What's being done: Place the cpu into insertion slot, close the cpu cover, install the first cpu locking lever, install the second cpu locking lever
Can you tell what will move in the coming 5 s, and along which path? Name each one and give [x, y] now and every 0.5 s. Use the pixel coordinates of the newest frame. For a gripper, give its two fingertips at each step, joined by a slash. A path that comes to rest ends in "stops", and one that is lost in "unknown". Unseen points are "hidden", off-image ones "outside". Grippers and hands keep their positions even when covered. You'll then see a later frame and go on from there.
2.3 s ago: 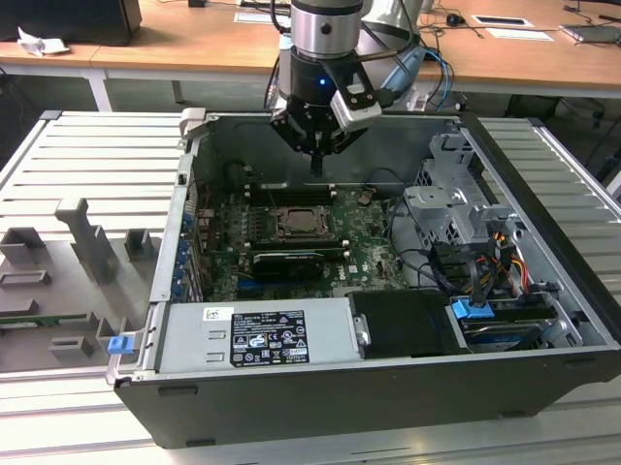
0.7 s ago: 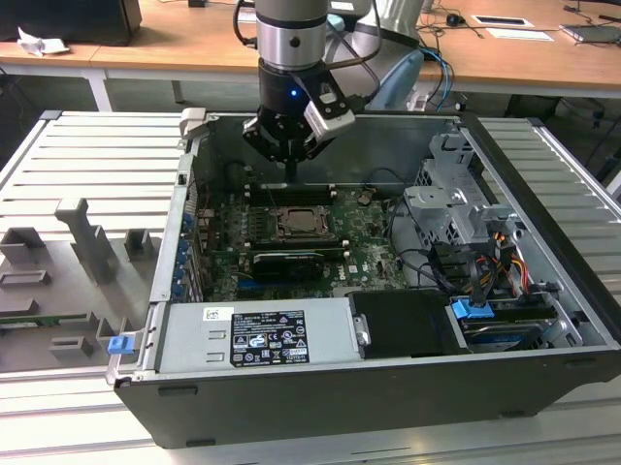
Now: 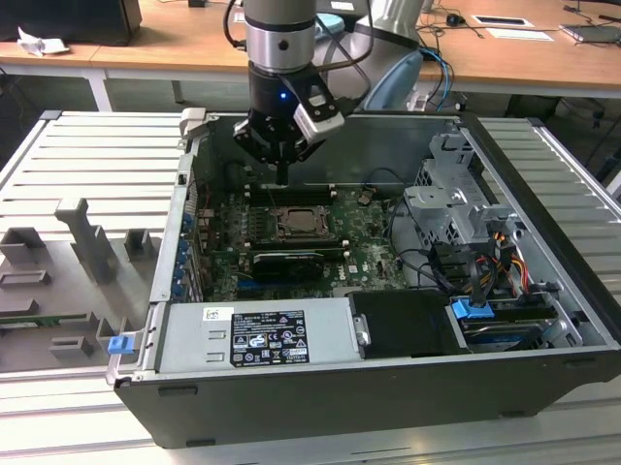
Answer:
gripper: [280, 185]/[280, 185] [270, 188]/[270, 188] [260, 192]/[260, 192] [257, 191]/[256, 191] [256, 187]/[255, 187] [258, 187]/[258, 187] [262, 187]/[261, 187] [266, 187]/[266, 187] [268, 187]/[268, 187] [272, 187]/[271, 187] [274, 187]/[274, 187]

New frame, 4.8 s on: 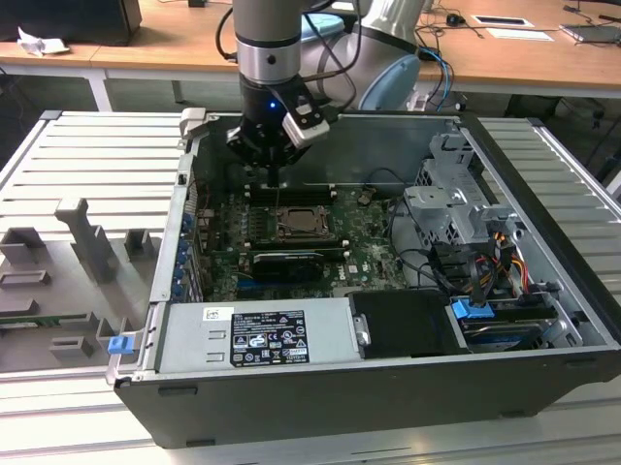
thin metal CPU locking lever: [278, 195] [286, 196] [294, 197] stops
gripper: [273, 187]/[273, 187] [277, 187]/[276, 187] [279, 187]/[279, 187] [281, 187]/[280, 187] [283, 187]/[283, 187] [285, 187]/[284, 187] [286, 187]/[285, 187] stops

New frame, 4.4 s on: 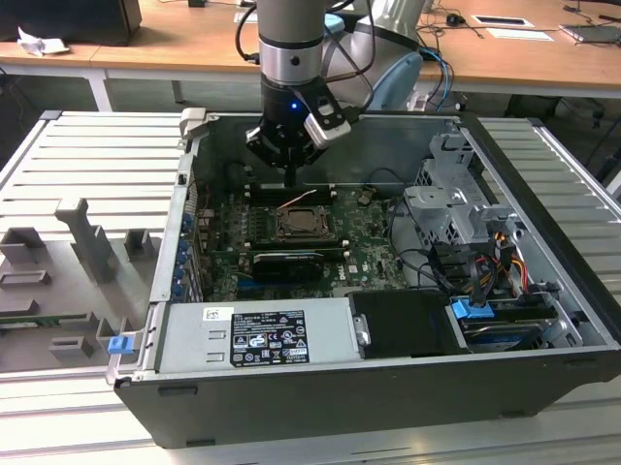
gripper: [289, 187]/[289, 187] [290, 187]/[290, 187] [292, 186]/[291, 186] [291, 189]/[291, 189] [291, 192]/[291, 192] [293, 194]/[293, 194] [297, 194]/[297, 194] [301, 195]/[301, 195] [303, 197]/[303, 197] [306, 199]/[306, 199] [308, 201]/[307, 201]

